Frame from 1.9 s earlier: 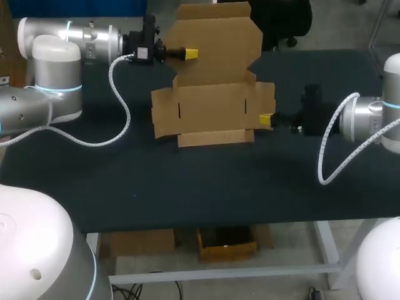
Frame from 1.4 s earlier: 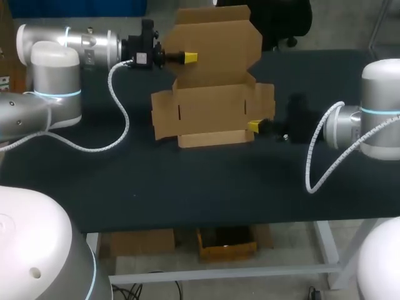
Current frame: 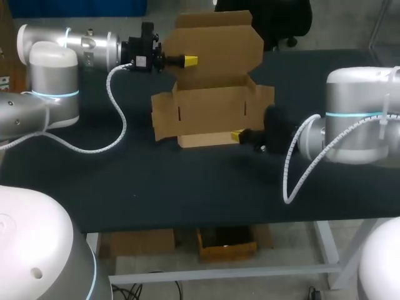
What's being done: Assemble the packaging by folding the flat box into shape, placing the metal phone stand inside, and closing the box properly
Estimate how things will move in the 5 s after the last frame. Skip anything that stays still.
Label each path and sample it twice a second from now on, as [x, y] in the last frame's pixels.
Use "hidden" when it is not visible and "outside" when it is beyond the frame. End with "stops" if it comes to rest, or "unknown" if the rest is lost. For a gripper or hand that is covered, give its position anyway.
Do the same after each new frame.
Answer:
robot's left gripper: [192, 58] [192, 58] [192, 58] [192, 58] [192, 58] [192, 60] [192, 65] [191, 71] [193, 76] stops
robot's right gripper: [238, 135] [224, 142] [219, 141] [218, 141] stops

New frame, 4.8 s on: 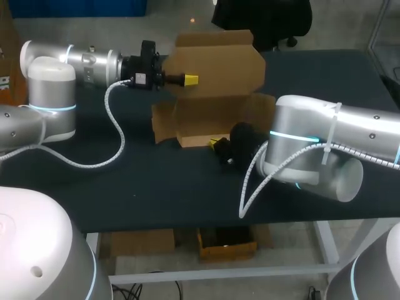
robot's right gripper: [216, 143] [216, 143] [215, 143] [223, 145] [241, 147] [254, 150] [266, 152] [276, 155] [281, 156] [287, 152] [288, 151]

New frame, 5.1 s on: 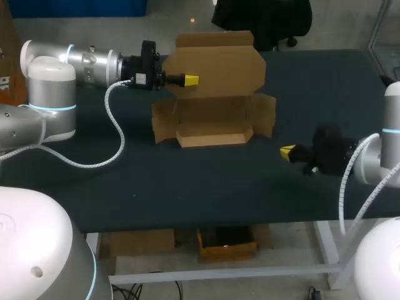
robot's right gripper: [287, 151] [276, 149] [266, 148] [257, 146] [244, 144] [233, 142] [227, 140] [223, 139] [222, 140] stops

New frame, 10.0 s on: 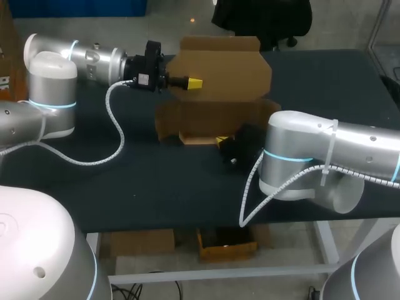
robot's right gripper: [222, 141] [222, 141] [222, 141] [222, 141] [220, 139] [225, 144] [244, 150] [265, 151] [277, 154] [290, 151] [293, 145]

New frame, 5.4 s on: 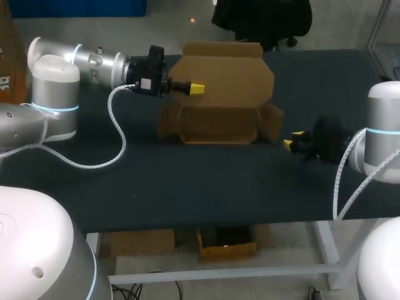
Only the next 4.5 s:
robot's right gripper: [294, 139] [288, 135] [283, 130] [281, 129] [278, 135] [273, 135] [269, 135] [262, 136] [255, 137] [257, 143]

